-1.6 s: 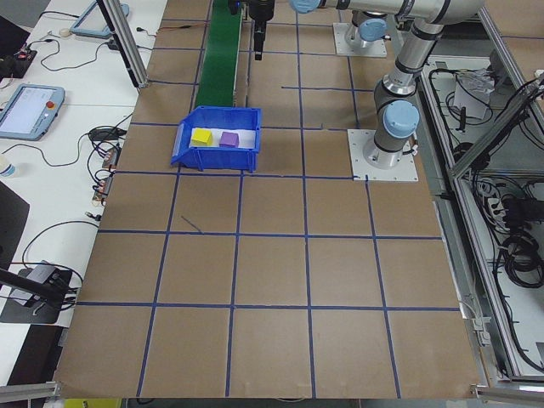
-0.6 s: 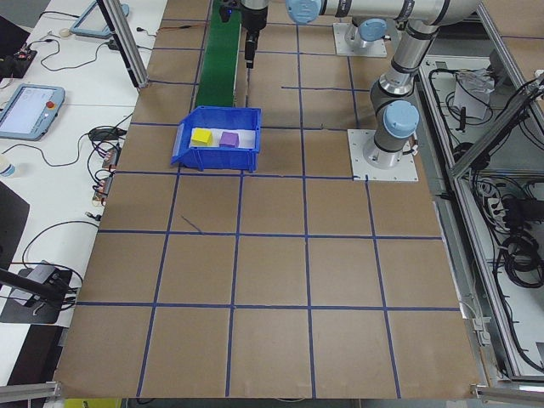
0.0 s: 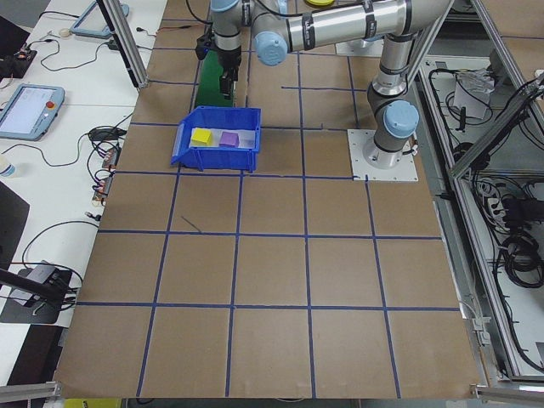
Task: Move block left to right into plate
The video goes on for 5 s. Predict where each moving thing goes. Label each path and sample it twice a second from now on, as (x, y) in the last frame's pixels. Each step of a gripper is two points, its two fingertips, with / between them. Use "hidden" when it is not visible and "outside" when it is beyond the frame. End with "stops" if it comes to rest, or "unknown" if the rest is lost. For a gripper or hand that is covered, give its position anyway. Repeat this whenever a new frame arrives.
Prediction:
purple block: (229, 140) (229, 140) (229, 140) (229, 140) (229, 140) (229, 140) (227, 133) (222, 109) (221, 86) (220, 75) (221, 74)
robot's left gripper: (228, 97)/(235, 80) (216, 124)/(224, 107) (216, 134)/(223, 117) (216, 139)/(224, 122) (217, 143)/(225, 126) (225, 145)/(228, 138) (223, 141)/(226, 134) (216, 108)/(219, 102) (216, 82)/(219, 74) (218, 77)/(220, 70) (217, 86)/(222, 69)

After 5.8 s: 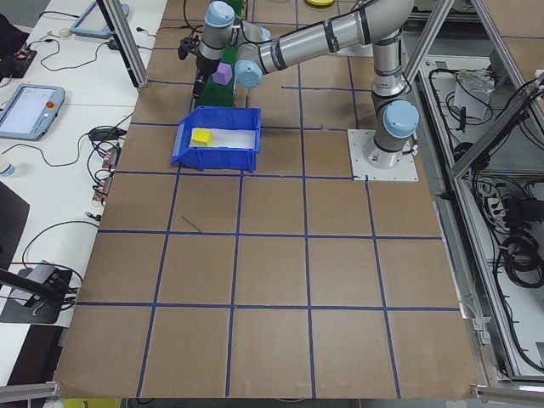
purple block: (222, 74) (223, 68) (223, 63) (224, 58) (224, 53) hidden hidden hidden hidden hidden hidden
yellow block: (201, 138) (201, 138) (201, 138) (201, 137) (201, 135) (204, 120) (209, 100) (215, 80) stops
robot's left gripper: (196, 98)/(203, 83) (190, 127)/(200, 111) (191, 137)/(201, 122) (195, 140)/(202, 129) (195, 138)/(199, 133) (192, 101)/(197, 96) (201, 70)/(206, 64) (209, 75)/(213, 69) (206, 90)/(217, 76) (207, 89)/(216, 73) (224, 82)/(233, 67)
robot's right gripper: outside outside outside (224, 1)/outside (224, 4)/outside (223, 4)/outside (221, 4)/outside (220, 4)/outside stops

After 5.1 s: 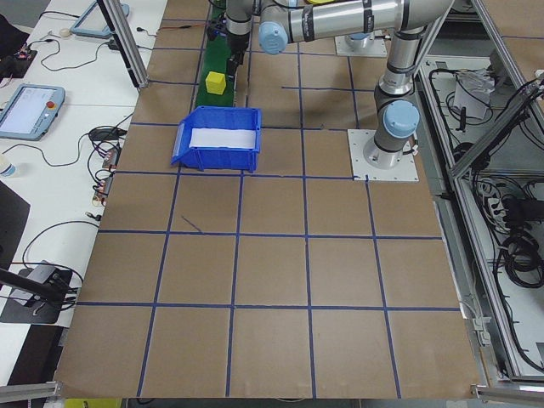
yellow block: (216, 82) (216, 78) (217, 73) (217, 69) (218, 64) (219, 60) (219, 55) (220, 50) (221, 46) (221, 41) (222, 37)
robot's left gripper: (232, 79)/(240, 64) (265, 67)/(268, 52) (270, 64)/(272, 48) stops
robot's right gripper: (218, 7)/(224, 4) (221, 12)/(227, 10) (223, 16)/(229, 13) (225, 18)/(229, 17) (227, 13)/(230, 10) outside outside outside outside outside outside

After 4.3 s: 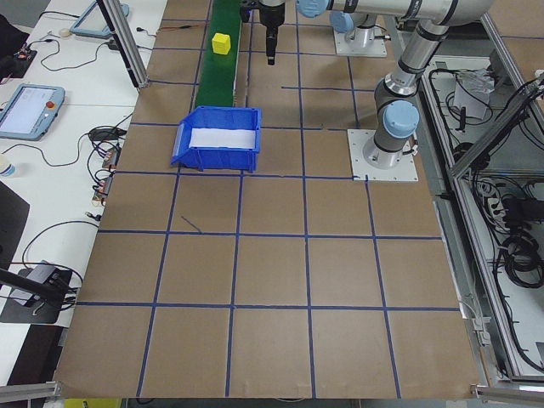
yellow block: (221, 43) (222, 39) (222, 35) (223, 30) (222, 23) (222, 16) (221, 8) hidden hidden hidden hidden
robot's right gripper: outside outside outside (216, 8)/(226, 6) (217, 19)/(227, 16) (222, 25)/(227, 23) (221, 11)/(223, 7) outside outside outside outside

